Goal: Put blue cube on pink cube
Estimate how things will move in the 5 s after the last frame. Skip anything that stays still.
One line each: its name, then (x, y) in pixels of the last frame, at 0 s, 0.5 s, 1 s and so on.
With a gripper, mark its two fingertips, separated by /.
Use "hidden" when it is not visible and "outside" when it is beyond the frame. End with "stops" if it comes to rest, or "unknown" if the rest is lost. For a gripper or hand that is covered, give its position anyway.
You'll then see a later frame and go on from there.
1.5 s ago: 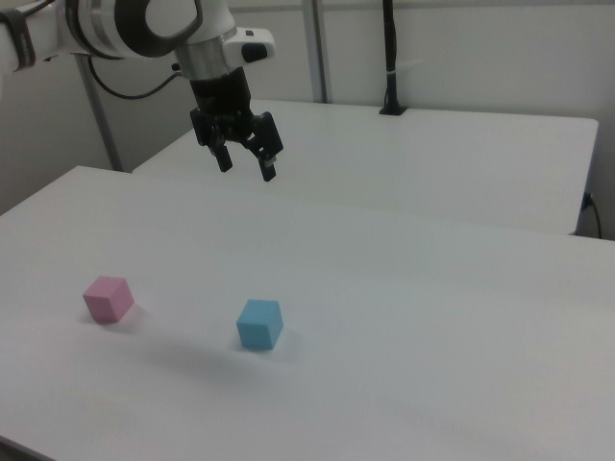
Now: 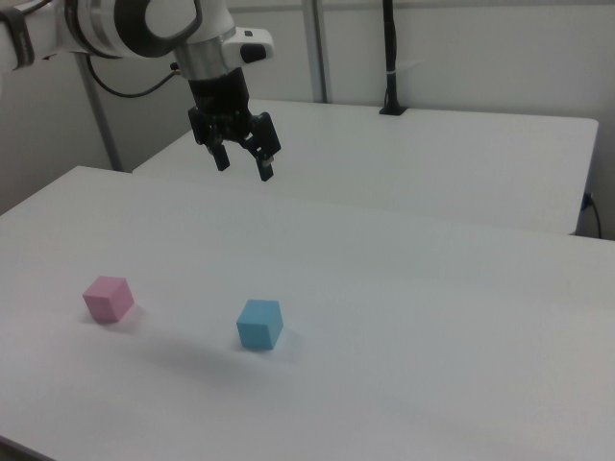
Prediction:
blue cube: (259, 324) (259, 324) (259, 324) (259, 324) (259, 324) (259, 324) (259, 324) (258, 317) (253, 301) (232, 263) (212, 226)
robot gripper: (223, 168)/(266, 179) (231, 173)/(275, 183) (242, 184)/(287, 193) (255, 211)/(301, 220) (240, 250)/(287, 259) (225, 290)/(273, 298) (230, 311)/(274, 318) (236, 313)/(275, 320) (236, 296)/(268, 305) (213, 256)/(248, 267) (190, 215)/(228, 229)

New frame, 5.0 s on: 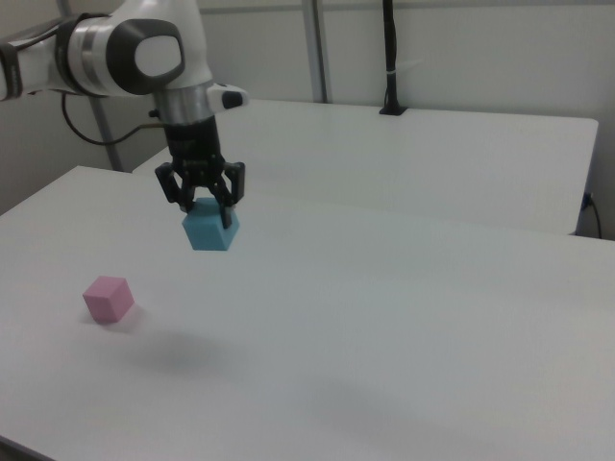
blue cube: (210, 224) (165, 227) (119, 230) (89, 238) (90, 255) (92, 267) (95, 267) (97, 266) (86, 287) (71, 313) (70, 314)
robot gripper: (188, 213)/(227, 227) (143, 217)/(181, 230) (98, 220)/(134, 232) (68, 228)/(103, 240) (71, 245)/(104, 257) (74, 258)/(107, 269) (76, 258)/(114, 270) (77, 258)/(118, 263) (77, 243)/(122, 246) (78, 225)/(127, 228) (122, 178)/(169, 185)

